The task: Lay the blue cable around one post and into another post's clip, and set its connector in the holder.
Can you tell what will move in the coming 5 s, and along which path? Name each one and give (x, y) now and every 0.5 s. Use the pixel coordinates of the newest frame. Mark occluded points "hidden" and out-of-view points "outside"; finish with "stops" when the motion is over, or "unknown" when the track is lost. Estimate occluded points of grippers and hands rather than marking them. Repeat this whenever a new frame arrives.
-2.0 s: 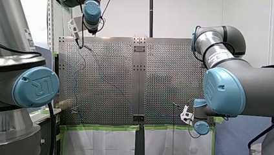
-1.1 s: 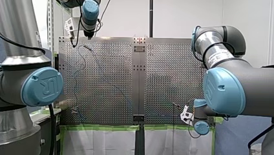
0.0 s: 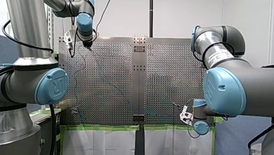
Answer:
robot's left gripper: (88, 44) (92, 41) (86, 43) (84, 44) (80, 44) (79, 44) (79, 44) (79, 42) (81, 42) (82, 45) (79, 46)

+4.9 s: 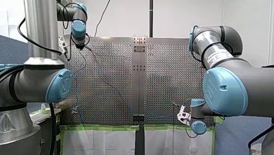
robot's left gripper: (80, 46) (79, 48) (75, 42) (76, 37) (79, 37) (79, 37) (79, 40) (78, 45) (78, 48) (79, 53) (82, 55)

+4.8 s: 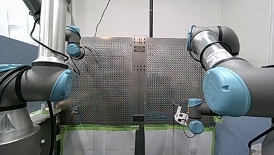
robot's left gripper: (80, 55) (82, 55) (82, 54) (83, 59) (84, 66) (82, 72) (81, 71) (80, 70) (79, 69) (81, 72) (80, 68)

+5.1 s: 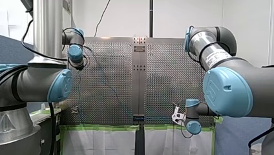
robot's left gripper: (80, 67) (75, 60) (76, 43) (80, 38) (81, 44) (82, 43) (82, 43) (82, 44) (88, 45) (97, 56) (101, 71)

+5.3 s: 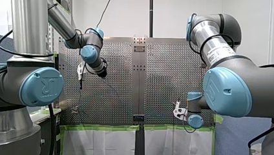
blue cable: (111, 87) (114, 86) (116, 86) stops
robot's left gripper: (104, 74) (110, 80) (119, 87) (133, 91) (137, 96) (141, 95) (142, 94) (141, 102) (137, 115) (139, 121) (137, 122)
robot's right gripper: (188, 111) (194, 113) (194, 111) (190, 111) (189, 111) stops

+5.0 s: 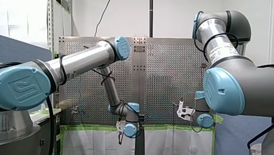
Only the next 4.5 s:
blue cable: (117, 86) (117, 86) (117, 86) (117, 86) (117, 86) (119, 86) (121, 86) (122, 86) (122, 88) (120, 113)
robot's left gripper: (137, 122) (138, 119) (138, 118) (138, 118) (141, 118) (147, 119) (158, 115) (160, 116) (159, 114) (159, 113)
robot's right gripper: (188, 111) (188, 111) (187, 111) (187, 111) (189, 112) (198, 112) (201, 111) (203, 110) stops

